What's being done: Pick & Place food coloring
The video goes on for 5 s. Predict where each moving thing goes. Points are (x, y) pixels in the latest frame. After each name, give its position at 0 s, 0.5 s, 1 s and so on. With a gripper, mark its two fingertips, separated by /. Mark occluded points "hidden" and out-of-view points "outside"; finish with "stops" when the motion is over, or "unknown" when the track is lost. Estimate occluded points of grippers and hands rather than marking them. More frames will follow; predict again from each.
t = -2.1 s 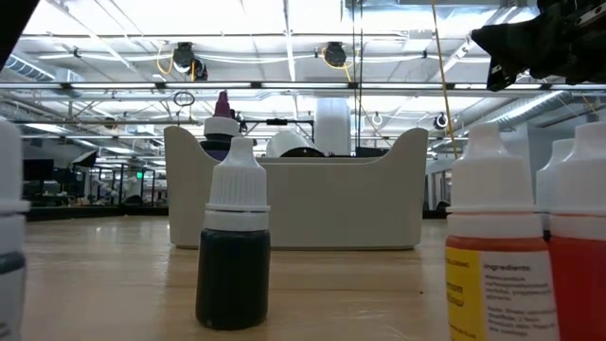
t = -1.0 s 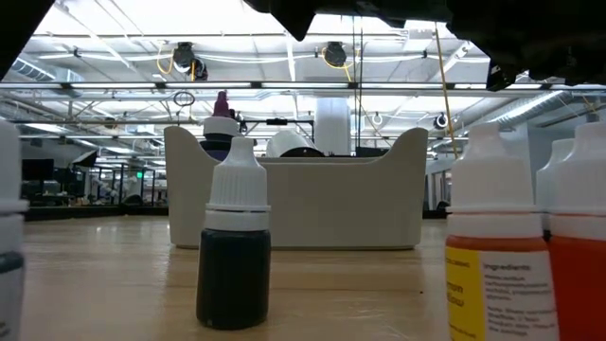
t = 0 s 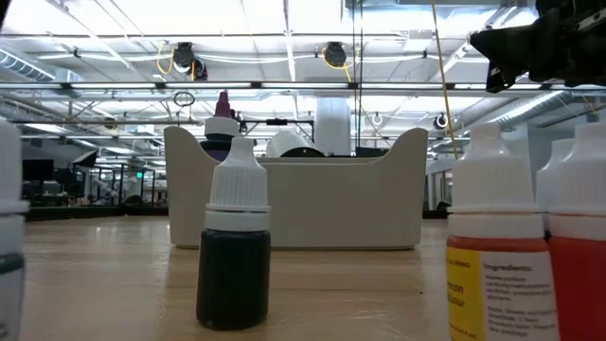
robot's left gripper: outside outside outside (140, 37)/(140, 37) (124, 46)/(124, 46) (132, 64)/(131, 63) (133, 66)/(131, 65) (119, 49)/(116, 47) stops
robot's right gripper: (478, 58)/(478, 58) (478, 59)/(478, 59) (478, 59)/(478, 59) (478, 60)/(478, 60) (476, 62)/(476, 62) (467, 62)/(467, 62) outside outside outside outside outside

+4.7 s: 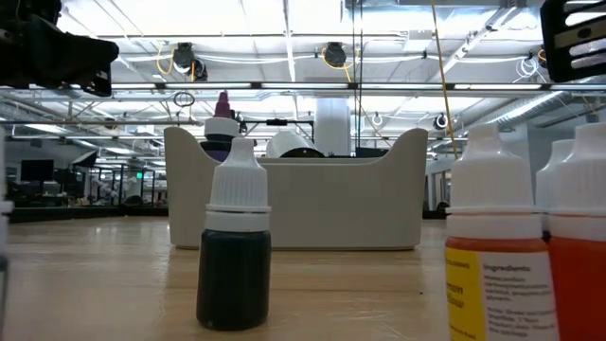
green food coloring bottle: hidden hidden hidden hidden hidden hidden hidden (348, 10) (291, 74) (276, 144) (275, 158)
robot's right gripper: outside outside outside outside outside outside outside outside (278, 54)/(279, 65) (268, 121)/(272, 128) (267, 135)/(271, 141)

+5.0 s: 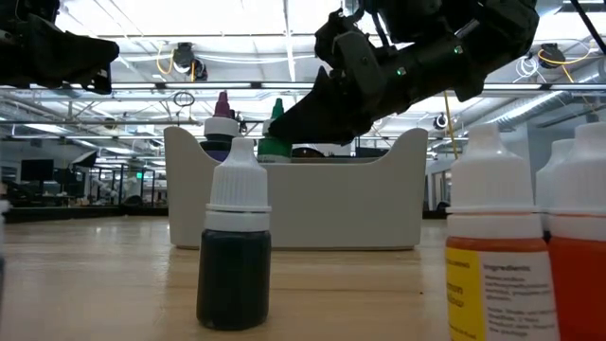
green food coloring bottle: (275, 158) (278, 168) (273, 170) (267, 173) stops
robot's left gripper: (119, 48)/(116, 47) (118, 48)/(116, 47) (119, 49)/(116, 48) (119, 49)/(116, 48) (118, 49)/(116, 47) (118, 49)/(115, 48) (118, 49)/(115, 47) (125, 54)/(122, 53) (125, 60)/(123, 60) (129, 66)/(127, 65) (129, 65)/(127, 64)
robot's right gripper: (267, 135)/(271, 141) (271, 145)/(275, 149) (262, 168)/(267, 171) (259, 158)/(265, 163) (259, 122)/(265, 131) (297, 13)/(297, 30) outside outside (481, 28)/(481, 28) (504, 67)/(504, 67) (506, 74)/(506, 74)

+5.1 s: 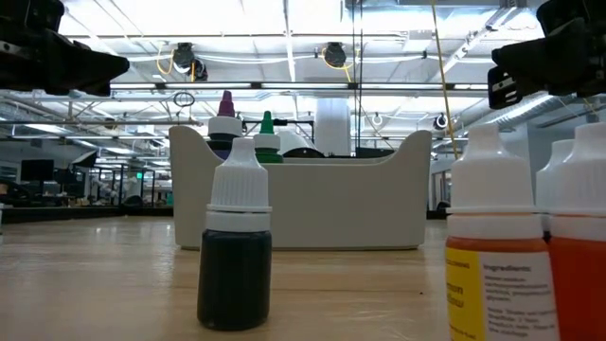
robot's right gripper: (505, 76)/(505, 76) (512, 63)/(512, 63) outside outside outside outside outside outside outside outside outside

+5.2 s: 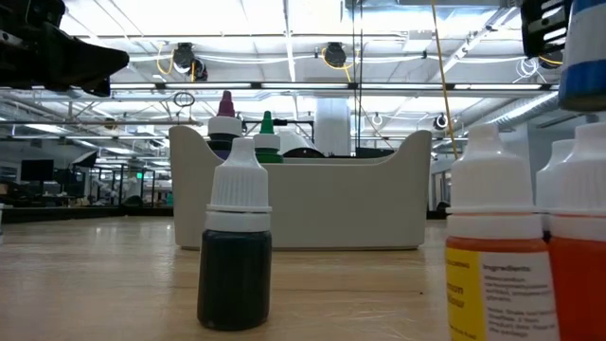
blue food coloring bottle: (594, 33) (560, 44) (530, 57) (531, 62) (531, 55) (495, 34) (404, 42) (305, 91) (292, 130) (272, 156) (268, 168)
robot's right gripper: outside outside/(552, 0) (548, 14)/(527, 27) (549, 23)/(527, 36) (532, 27)/(514, 41) outside outside (282, 50)/(285, 64) (268, 95)/(273, 107) (239, 119)/(246, 127) (241, 146)/(249, 152)

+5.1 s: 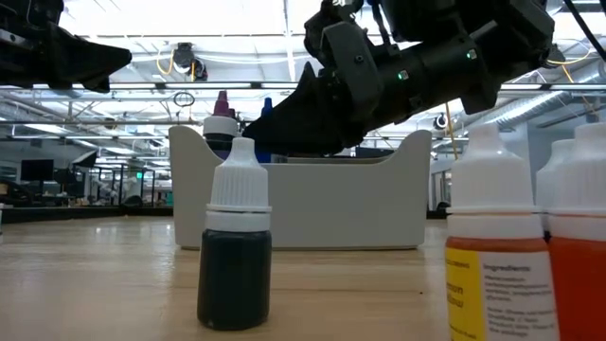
robot's left gripper: (132, 56)/(130, 55) (132, 56)/(130, 55) (132, 56)/(130, 55) (132, 56)/(130, 55) (132, 56)/(130, 55) (132, 56)/(130, 55) (132, 56)/(130, 55) (123, 10)/(121, 9) (118, 36)/(117, 35) outside outside
robot's right gripper: (240, 144)/(247, 151) (236, 133)/(245, 143) (233, 90)/(244, 108) outside/(345, 18) outside (477, 24)/(477, 24) (478, 34)/(478, 34) (477, 46)/(477, 46) (476, 58)/(476, 58) (476, 56)/(476, 56) (473, 63)/(473, 63)

